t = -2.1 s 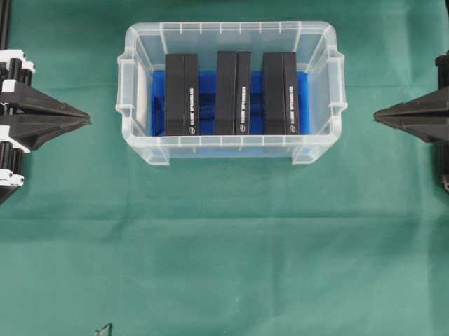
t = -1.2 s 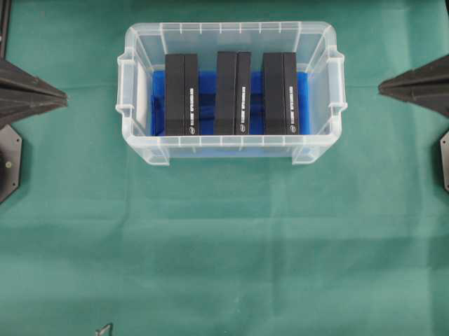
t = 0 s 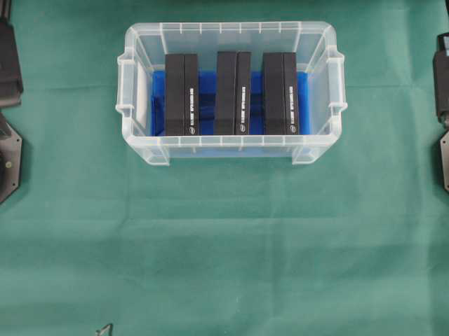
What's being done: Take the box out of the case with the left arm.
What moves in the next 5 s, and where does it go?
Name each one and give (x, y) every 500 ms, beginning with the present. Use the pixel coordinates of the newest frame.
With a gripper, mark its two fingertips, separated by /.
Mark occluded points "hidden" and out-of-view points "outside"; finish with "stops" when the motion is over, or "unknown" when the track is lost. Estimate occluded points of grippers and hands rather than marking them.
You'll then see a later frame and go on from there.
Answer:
robot's left gripper: (4, 130)/(5, 135) outside outside outside outside/(26, 66) outside/(38, 69) outside/(42, 68) (45, 66)/(102, 67) (137, 76)/(195, 80) (213, 76)/(271, 80) (215, 77)/(272, 82)

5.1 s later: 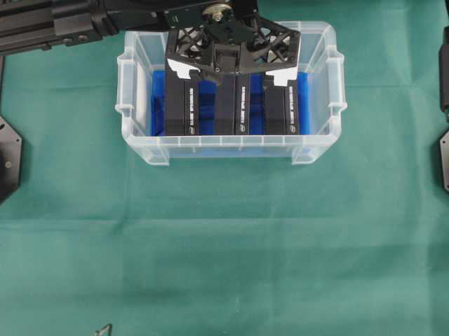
robot's left gripper: (215, 77)/(273, 83) (217, 76)/(275, 81) (217, 76)/(275, 81) (215, 77)/(272, 83) (208, 91)/(261, 97) (207, 97)/(257, 101) (207, 99)/(255, 103) (206, 101)/(254, 106) (206, 103)/(254, 107) (217, 104)/(251, 106) (208, 101)/(242, 103)

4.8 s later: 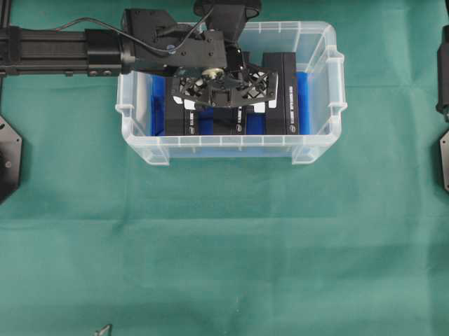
black camera box: (231, 98) (225, 90) (227, 65) (225, 58) (224, 59) (225, 60) (226, 62) (230, 115) (223, 191) (219, 224) (206, 220)
robot's left gripper: (215, 104)/(249, 106) (210, 91)/(247, 92) (211, 59)/(253, 59) (207, 48)/(251, 48) (207, 49)/(251, 49) (208, 51)/(252, 50) (208, 53)/(252, 53) (213, 107)/(258, 107) (204, 191)/(250, 191) (195, 230)/(243, 230) (184, 224)/(229, 225)

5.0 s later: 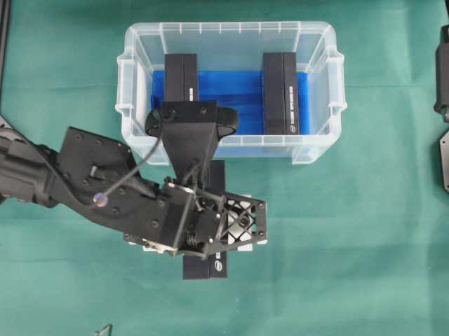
robot's left gripper: (184, 224)/(228, 225) (189, 218)/(228, 219) (190, 223)/(225, 225) (194, 222)/(230, 224) (189, 220)/(237, 222) (188, 207)/(241, 212) (189, 195)/(245, 201) (131, 195)/(188, 199) (39, 193)/(95, 196) (18, 165)/(74, 168) (18, 88)/(72, 91)

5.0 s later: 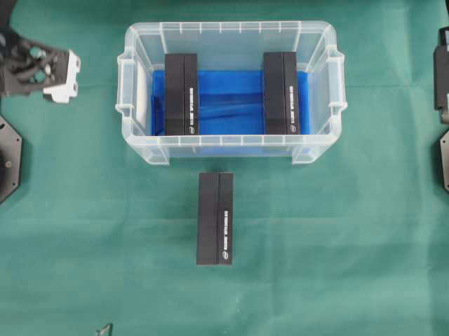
robot's left gripper: (18, 87)/(72, 90) (25, 75)/(79, 78) (38, 73)/(92, 77) (66, 71)/(120, 77) (143, 71)/(198, 80) (160, 73)/(215, 81) (160, 73)/(215, 81) (156, 75)/(212, 82) (157, 75)/(213, 82) (155, 82)/(209, 87) (154, 97)/(204, 100)

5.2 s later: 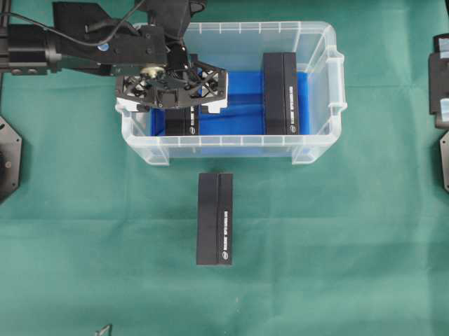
black camera box: (182, 99) (182, 99) (182, 99) (182, 99) (182, 98) (178, 86) (172, 75) (167, 64) (163, 58) stops
robot's left gripper: (157, 103)/(206, 105) (160, 105)/(207, 107) (166, 105)/(204, 106) (168, 106)/(203, 107) (162, 105)/(197, 106) (157, 84)/(197, 83) (138, 46)/(184, 43) (136, 42)/(183, 39) stops

